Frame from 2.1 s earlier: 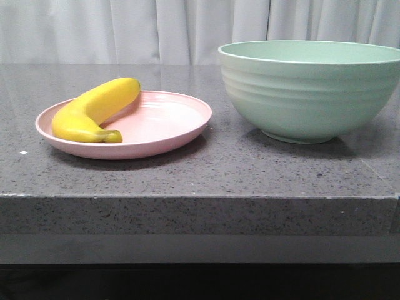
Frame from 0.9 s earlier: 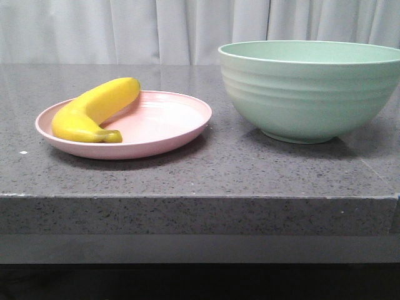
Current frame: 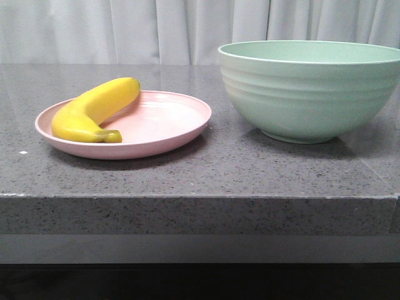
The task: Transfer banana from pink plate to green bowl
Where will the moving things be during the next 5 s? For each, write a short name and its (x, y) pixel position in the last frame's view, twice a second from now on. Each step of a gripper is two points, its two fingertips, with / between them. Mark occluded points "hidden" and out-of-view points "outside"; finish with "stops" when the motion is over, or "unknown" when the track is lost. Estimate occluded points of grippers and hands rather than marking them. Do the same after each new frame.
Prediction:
yellow banana: (96, 108) (96, 108) (96, 108) (96, 108) (96, 108) (97, 109) (103, 105) (128, 59) (165, 8) (177, 10) (210, 9)
robot's left gripper: outside outside outside outside (44, 87)/(90, 86) (59, 122)/(103, 120) (73, 121)/(96, 120) (96, 49)/(117, 46) (157, 8)/(183, 0) (167, 8)/outside (166, 5)/outside

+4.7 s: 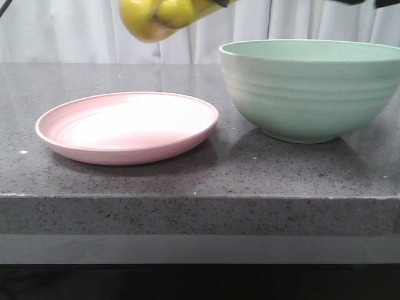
yellow banana: (177, 11) (230, 8) (282, 5) (305, 34) (285, 62) (289, 69) stops
robot's left gripper: (167, 8)/outside (165, 2)/outside (160, 4)/outside (160, 4)/outside (160, 4)/outside (165, 3)/outside outside outside outside outside outside
robot's right gripper: outside outside outside outside (290, 2)/(313, 11) outside outside outside outside outside outside

